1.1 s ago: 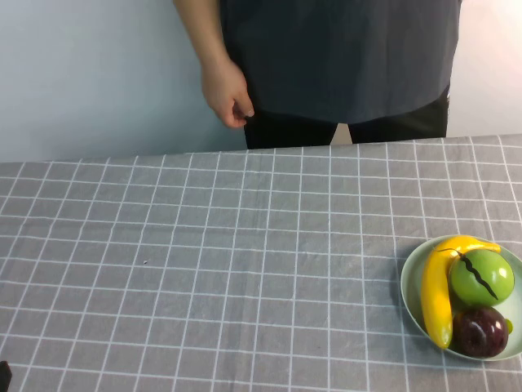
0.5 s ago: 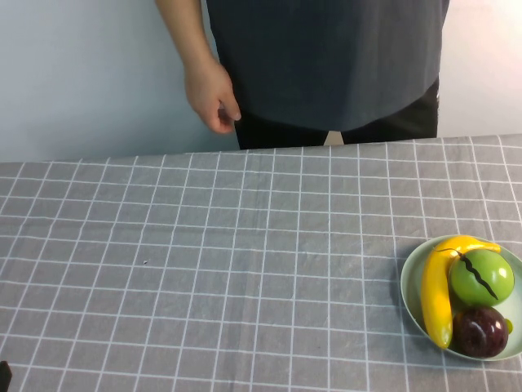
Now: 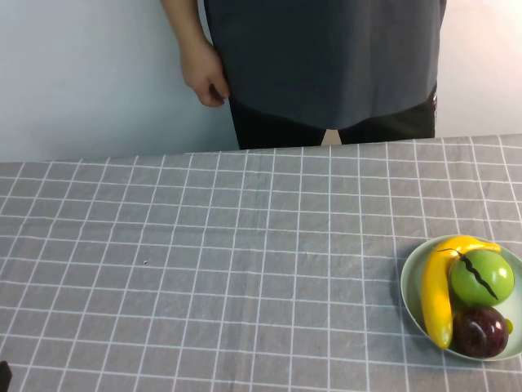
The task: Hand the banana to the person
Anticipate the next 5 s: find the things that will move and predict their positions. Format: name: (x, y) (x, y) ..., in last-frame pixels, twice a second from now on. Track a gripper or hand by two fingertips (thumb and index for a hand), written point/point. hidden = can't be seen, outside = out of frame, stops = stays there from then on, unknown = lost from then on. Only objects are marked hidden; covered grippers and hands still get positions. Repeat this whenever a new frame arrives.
yellow banana: (441, 283) (441, 283) (441, 283) (441, 283) (441, 283) (442, 284) (443, 285) (438, 273) (414, 211) (389, 149) (303, 96)
green striped toy watermelon: (482, 278) (482, 278) (482, 278) (482, 278) (482, 278) (483, 278) (485, 278) (488, 280) (504, 284) (519, 288) (519, 288)
dark purple mangosteen: (480, 332) (480, 332) (480, 332) (480, 332) (480, 332) (481, 332) (485, 332) (492, 332) stops
person's hand: (226, 96)/(220, 104) (233, 100)/(227, 109) (238, 104)/(232, 113) (238, 106)/(233, 115) (239, 106)/(233, 117) (238, 106)/(233, 117) (236, 103)/(230, 113) (239, 104)/(235, 114) (261, 107)/(266, 122) (284, 110)/(298, 131) (286, 65)/(340, 52)
robot's right gripper: outside outside outside (506, 287)/(506, 287) (421, 322)/(450, 322) (404, 322)/(434, 324) (410, 302)/(440, 305) (406, 321)/(435, 323) (409, 296)/(430, 298) (364, 202)/(386, 195) (293, 161)/(311, 147)

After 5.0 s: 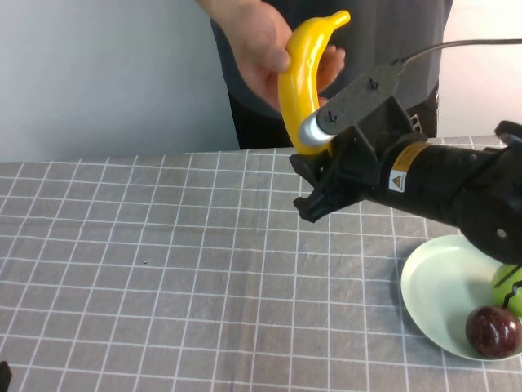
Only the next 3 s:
yellow banana: (303, 96) (300, 104) (292, 106) (288, 109) (287, 109) (292, 107) (298, 106)
person's hand: (286, 65)/(340, 52) (287, 71)/(336, 44) (274, 74)/(322, 45) (272, 74)/(316, 48) (273, 69)/(314, 49) (281, 65)/(320, 47) (285, 65)/(324, 47)
robot's right gripper: (293, 161)/(311, 147) (286, 164)/(307, 150) (320, 155)/(354, 135) (456, 176)/(456, 175) (515, 237)/(515, 236) outside outside

